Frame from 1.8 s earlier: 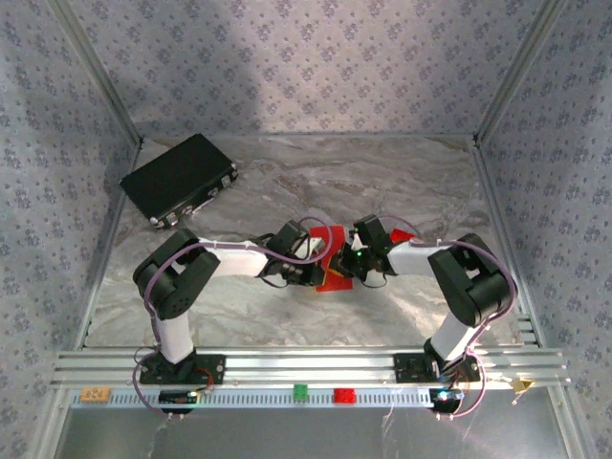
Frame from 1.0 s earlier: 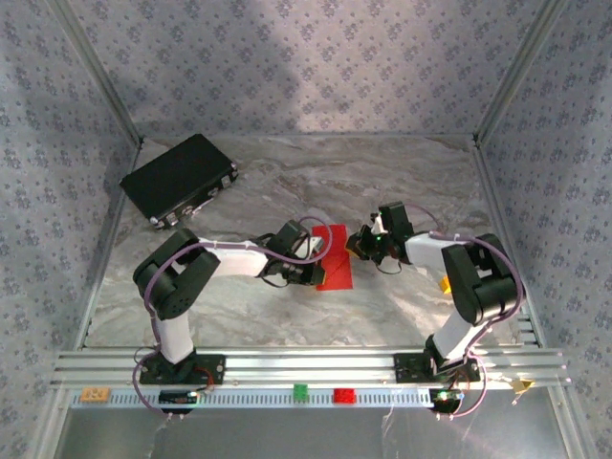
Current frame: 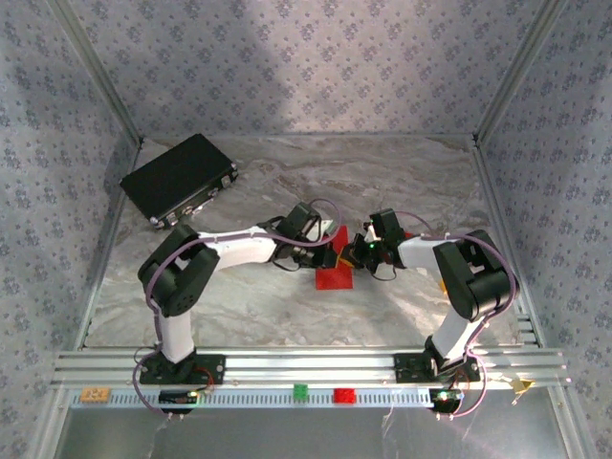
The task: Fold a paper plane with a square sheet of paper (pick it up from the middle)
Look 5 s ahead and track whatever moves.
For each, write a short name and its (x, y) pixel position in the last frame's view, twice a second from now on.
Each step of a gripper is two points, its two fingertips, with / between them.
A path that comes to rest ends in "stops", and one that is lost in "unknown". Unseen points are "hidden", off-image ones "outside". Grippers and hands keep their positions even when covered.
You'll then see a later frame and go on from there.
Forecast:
robot's left gripper: (335, 265)/(336, 265) (336, 275)/(336, 275) (328, 282)/(329, 282) (317, 289)/(317, 289) (322, 264)/(322, 264) (326, 265)/(326, 265) stops
robot's right gripper: (341, 258)/(342, 258) (342, 258)/(342, 258) (342, 258)/(342, 258) (341, 257)/(342, 258) (347, 247)/(351, 251) (349, 271)/(354, 275) (345, 275)/(352, 281) (345, 279)/(353, 284) (340, 272)/(347, 278) (338, 260)/(346, 267) (339, 258)/(345, 263)

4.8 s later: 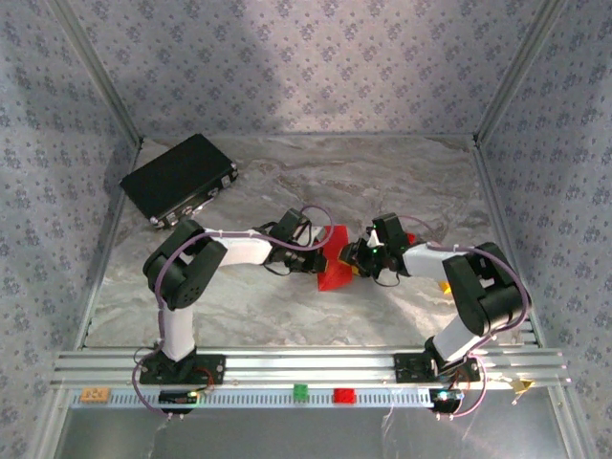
red sheet of paper: (333, 257) (332, 258) (331, 259) (339, 252) (349, 243) (347, 244) (338, 250) (323, 254) stops
robot's left gripper: (325, 270)/(325, 270) (325, 270)/(325, 270) (324, 270)/(324, 270) (315, 258)/(321, 259) (292, 244)/(305, 245) (257, 238)/(279, 236) (232, 241)/(255, 236) (224, 242)/(247, 236) (235, 249)/(252, 245) (258, 253)/(270, 249) (278, 255)/(290, 252)
robot's right gripper: (340, 259)/(346, 265) (341, 257)/(345, 260) (342, 258)/(344, 259) (346, 253)/(347, 254) (353, 239)/(354, 239) (362, 235)/(362, 235) (339, 241)/(341, 240) (311, 252)/(318, 249) (320, 241)/(331, 242) (335, 245)/(341, 248) (331, 250)/(335, 252)

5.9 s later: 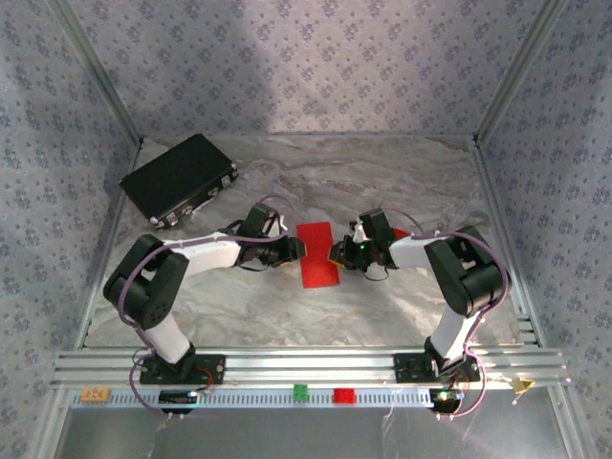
robot's right gripper: (329, 258)/(332, 260) (329, 259)/(332, 260) (329, 259)/(332, 260) (327, 256)/(332, 259) (316, 256)/(330, 254) (301, 300)/(312, 281) (303, 293)/(313, 275) (306, 288)/(314, 276) (306, 285)/(312, 275) (308, 282)/(311, 277) (308, 280)/(310, 278)

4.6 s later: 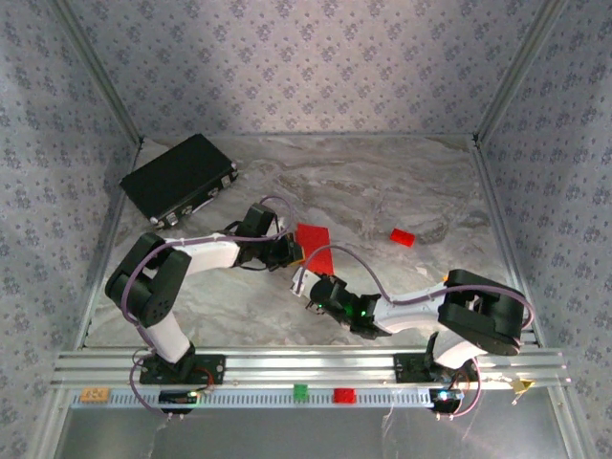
red sheet of paper: (317, 255) (317, 255) (315, 258) (313, 260) (313, 265) stops
robot's left gripper: (304, 258)/(304, 258) (304, 258)/(304, 258) (290, 258)/(302, 251) (286, 255)/(295, 250) (296, 243)/(302, 241) (308, 249)/(311, 247) (312, 253)/(314, 252) stops
robot's right gripper: (308, 282)/(311, 277) (308, 280)/(309, 278) (313, 279)/(314, 279) (310, 278)/(311, 278) (301, 282)/(301, 282) (308, 288)/(308, 288) (310, 283)/(310, 283) (321, 279)/(322, 279) (324, 276)/(324, 276) stops

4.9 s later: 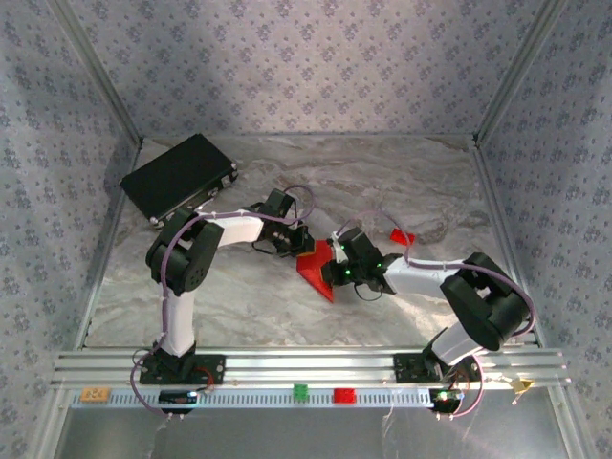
robot's left gripper: (313, 253)/(314, 252) (313, 253)/(314, 252) (313, 253)/(314, 252) (313, 253)/(314, 252) (313, 253)/(314, 253) (313, 253)/(314, 253) (313, 253)/(314, 253) (313, 253)/(314, 253) (313, 252)/(315, 251) (312, 252)/(313, 251) (319, 271)/(319, 271)

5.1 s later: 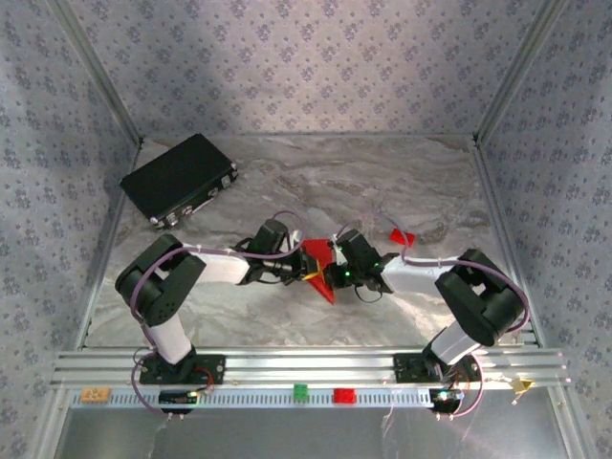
robot's right gripper: (327, 276)/(327, 276) (327, 276)/(327, 276) (327, 276)/(327, 276) (326, 271)/(335, 270) (318, 283)/(318, 283) (312, 291)/(313, 291) (317, 295)/(317, 295) (322, 299)/(323, 299) (335, 300)/(336, 300) (318, 284)/(319, 284) (325, 291)/(325, 291)

